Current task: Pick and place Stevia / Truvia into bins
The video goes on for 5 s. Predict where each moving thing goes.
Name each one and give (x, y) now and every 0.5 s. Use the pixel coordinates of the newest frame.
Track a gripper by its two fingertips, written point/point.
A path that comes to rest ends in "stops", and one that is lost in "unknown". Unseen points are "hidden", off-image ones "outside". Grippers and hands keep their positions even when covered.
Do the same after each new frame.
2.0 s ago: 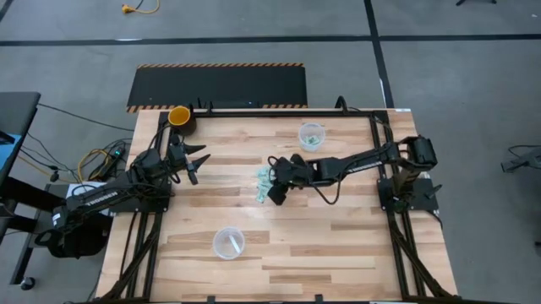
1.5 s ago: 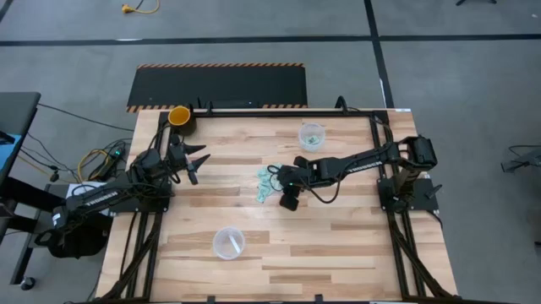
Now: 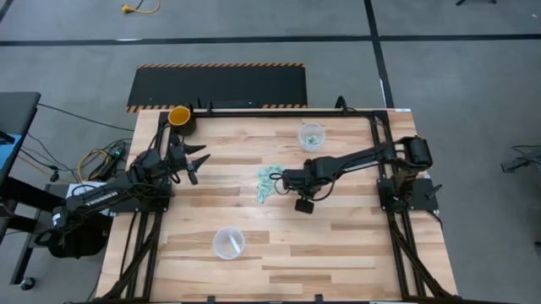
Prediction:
robot's right gripper: (303, 191)/(303, 191) (315, 165)/(315, 165) (317, 140)/(317, 140) (319, 136)/(319, 135) (315, 144)/(317, 139) (314, 174)/(317, 169) (306, 182)/(309, 177) (306, 181)/(310, 174) (305, 184)/(310, 174) (300, 188)/(301, 184) (297, 183)/(297, 183)

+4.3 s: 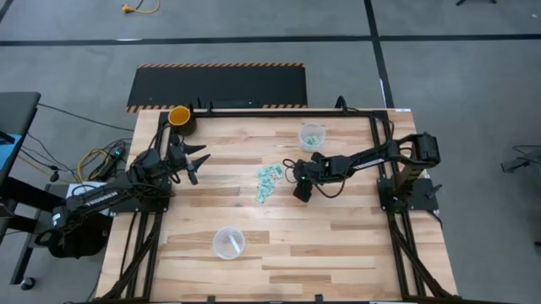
robot's right gripper: (301, 184)/(304, 177) (297, 184)/(297, 183) (298, 188)/(299, 184) (298, 192)/(303, 180) (293, 192)/(299, 182) (296, 184)/(297, 183) (309, 146)/(310, 146) (313, 135)/(319, 130) (295, 147)/(303, 138) (283, 175)/(287, 165) (281, 175)/(283, 167)

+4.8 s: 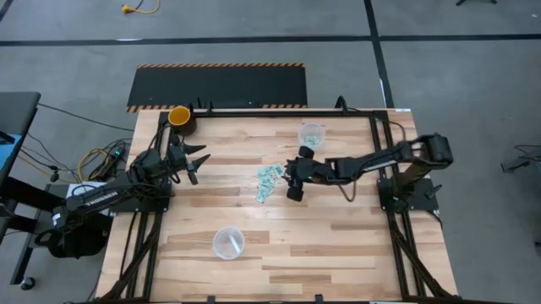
green sweetener packet: (278, 171) (277, 171) (274, 170) (275, 169) (290, 153) (305, 138) hidden hidden (310, 140) stops
robot's right gripper: (282, 176)/(285, 167) (278, 182)/(280, 174) (278, 178)/(279, 176) (279, 178)/(279, 178) (283, 169)/(283, 169) (302, 141)/(302, 141) (311, 136)/(311, 136) (306, 137)/(310, 134) (301, 140)/(307, 133) (311, 174)/(309, 164) (332, 178)/(329, 169)

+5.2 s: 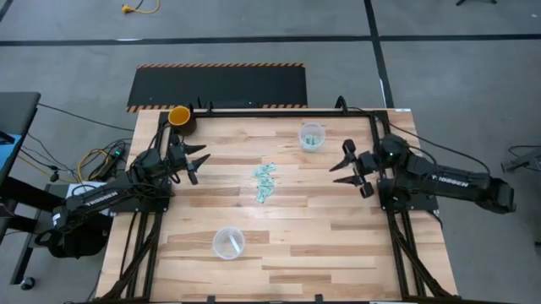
robot's right gripper: (334, 180)/(330, 171) (331, 183)/(327, 174) (341, 203)/(334, 194) (389, 211)/(382, 203) (402, 211)/(402, 202) (380, 144)/(379, 134) (354, 143)/(355, 135) (342, 158)/(342, 150) (337, 176)/(338, 168) stops

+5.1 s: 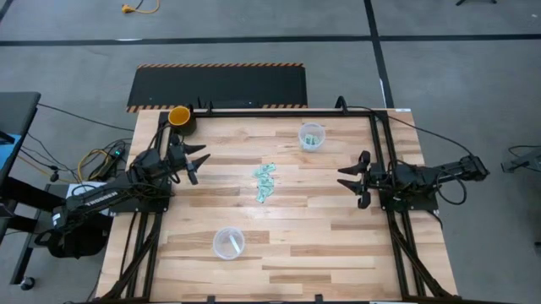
robot's left gripper: (206, 146)/(210, 154) (206, 146)/(210, 154) (207, 152)/(208, 161) (222, 163)/(221, 172) (237, 160)/(237, 170) (255, 164)/(253, 172) (258, 168)/(257, 176) (258, 166)/(257, 174) (259, 169)/(258, 177) stops

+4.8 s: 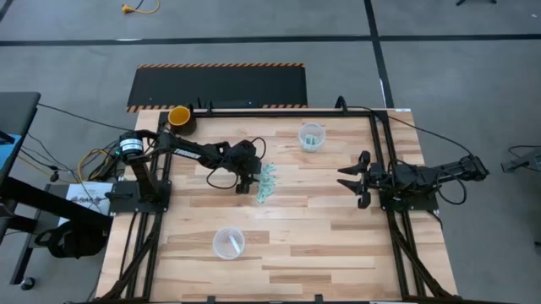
green sweetener packet: (263, 173) (263, 173) (263, 173) (262, 173) (259, 172) (252, 169) (230, 207) (230, 236) (232, 244) stops
robot's left gripper: (261, 172)/(260, 180) (260, 171)/(259, 179) (260, 171)/(259, 178) (258, 174)/(258, 175) (256, 173)/(256, 173) (247, 169)/(247, 169) (228, 207)/(228, 207) (228, 234)/(228, 234) (229, 242)/(229, 243) (234, 237)/(231, 242) (248, 189)/(247, 195)

